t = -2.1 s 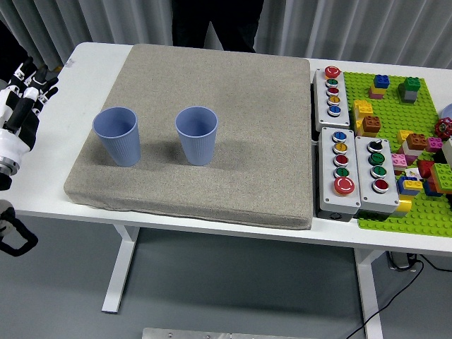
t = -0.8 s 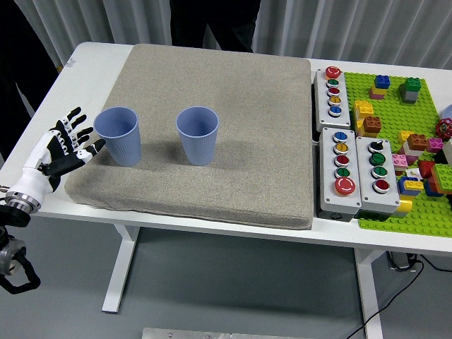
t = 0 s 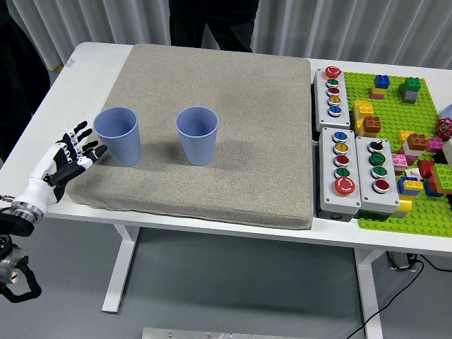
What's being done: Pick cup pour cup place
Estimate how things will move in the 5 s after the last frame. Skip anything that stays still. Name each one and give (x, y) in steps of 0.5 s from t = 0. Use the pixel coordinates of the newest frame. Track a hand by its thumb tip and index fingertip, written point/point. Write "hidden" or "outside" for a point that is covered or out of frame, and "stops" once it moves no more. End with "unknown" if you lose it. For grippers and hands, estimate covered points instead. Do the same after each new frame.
white and black robot hand: (105, 148)/(85, 124) (114, 151)/(95, 125) (121, 147)/(96, 121) (127, 146)/(97, 125) (131, 147)/(99, 127) (138, 146)/(109, 128) (139, 139)/(115, 123) (141, 139)/(122, 123) (144, 142)/(125, 125) (146, 142)/(127, 125) (147, 133)/(128, 115)

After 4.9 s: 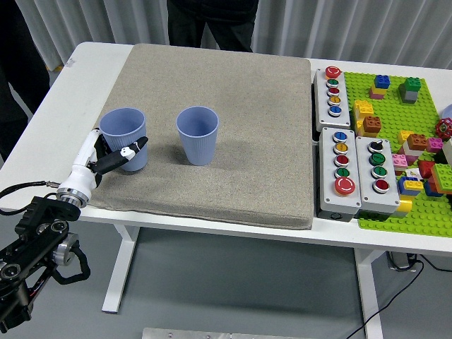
blue ribbed plastic cup: (125, 138) (128, 100) (139, 98) (150, 96) (154, 100) (158, 105) (159, 108) (159, 105) (162, 101) (164, 99) (167, 94)
white and black robot hand: (146, 139)/(127, 124) (152, 109)/(130, 82) (163, 116)/(144, 82) (172, 117)/(158, 79) (175, 122)/(165, 81) (176, 127)/(171, 84) (176, 130)/(173, 87) (176, 127)/(175, 84) (177, 123)/(179, 80) (177, 120)/(182, 78) (180, 116)/(186, 73)

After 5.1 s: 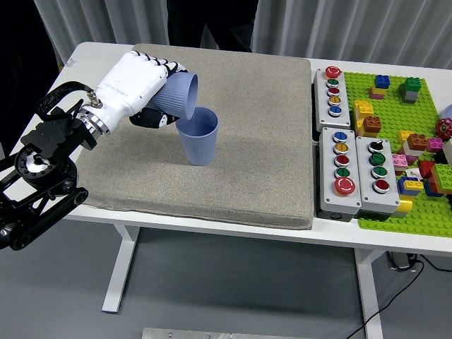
blue ribbed plastic cup: (168, 93) (154, 67) (137, 53) (118, 83) (116, 111) (129, 122) (135, 138) (136, 141) (135, 142) (135, 144) (139, 145)
white and black robot hand: (180, 115)/(187, 72) (175, 90)/(165, 42) (165, 67)/(137, 29) (143, 82)/(113, 67) (140, 105)/(112, 96) (152, 117)/(126, 107) (157, 133)/(133, 122) (158, 138)/(134, 125) (158, 140)/(134, 126) (157, 142)/(133, 128) (161, 142)/(138, 128)

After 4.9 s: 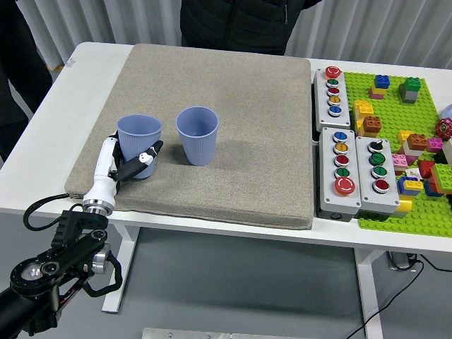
white and black robot hand: (161, 143)/(138, 128) (161, 142)/(138, 127) (161, 142)/(137, 127) (161, 144)/(138, 125) (161, 145)/(136, 123) (160, 146)/(134, 122) (159, 147)/(133, 118) (159, 145)/(132, 114) (156, 146)/(129, 113) (154, 149)/(126, 115) (154, 151)/(127, 117)

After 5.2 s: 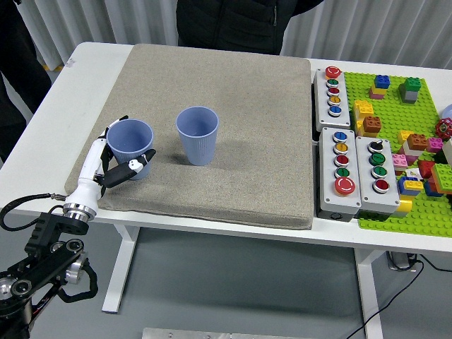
white and black robot hand: (154, 151)/(127, 117) (150, 154)/(120, 117) (146, 154)/(116, 117) (131, 142)/(99, 104) (86, 84)/(51, 51) (21, 19)/(6, 1) outside outside outside outside outside

